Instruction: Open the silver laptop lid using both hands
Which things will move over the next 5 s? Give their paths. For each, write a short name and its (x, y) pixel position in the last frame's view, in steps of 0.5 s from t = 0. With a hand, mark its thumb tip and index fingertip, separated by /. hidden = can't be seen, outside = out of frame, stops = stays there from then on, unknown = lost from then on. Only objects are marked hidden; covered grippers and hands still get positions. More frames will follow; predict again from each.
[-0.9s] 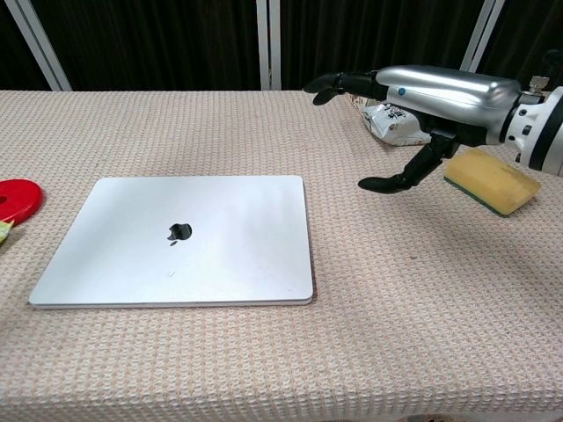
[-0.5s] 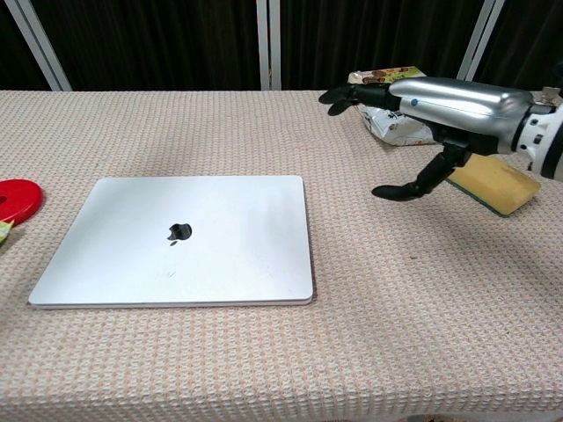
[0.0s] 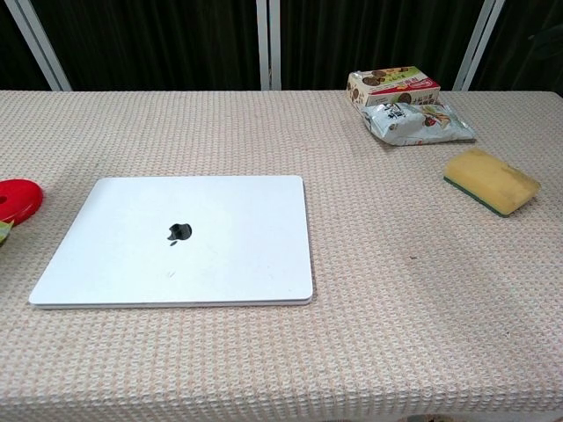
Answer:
silver laptop: (179, 239) (179, 239) (179, 239) (179, 239) (179, 237) (183, 224) (188, 201) (189, 189) (189, 186) (188, 188) (195, 186)
left robot hand: outside (98, 233)/(149, 171) (150, 303)/(210, 234) (168, 311)/(224, 243) (170, 308)/(222, 239) (172, 281)/(219, 232) (167, 224)/(206, 174) (167, 196)/(201, 143) (168, 188)/(201, 134) (169, 183)/(202, 128) (170, 150)/(201, 96)
right robot hand: outside outside outside outside outside outside (561, 141)/(520, 57) (456, 217)/(397, 152) (362, 262)/(297, 210) (323, 273)/(264, 228) (305, 280)/(249, 240)

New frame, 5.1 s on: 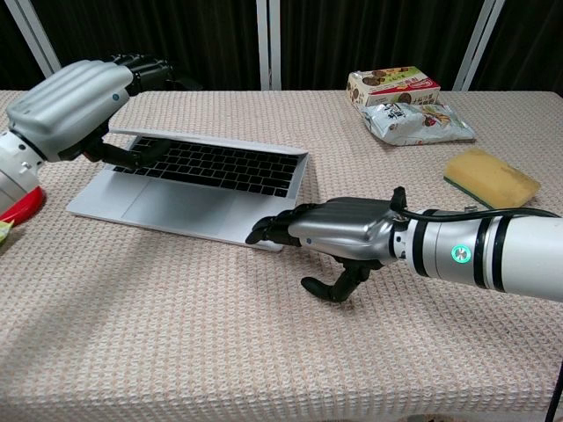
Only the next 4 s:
silver laptop: (197, 185) (206, 159) (213, 133) (217, 121) (221, 116) stops
left robot hand: (170, 142)/(201, 88) (158, 107)/(216, 44) (178, 63)/(232, 14) (183, 43)/(235, 0) (175, 26)/(230, 0) (164, 19)/(217, 0) (115, 34)/(157, 0) (48, 55)/(84, 0) outside
right robot hand: (302, 281)/(246, 242) (296, 279)/(242, 239) (294, 272)/(242, 232) (297, 264)/(247, 226) (299, 263)/(249, 225) (303, 259)/(251, 215) (350, 230)/(295, 168) (415, 196)/(358, 119) outside

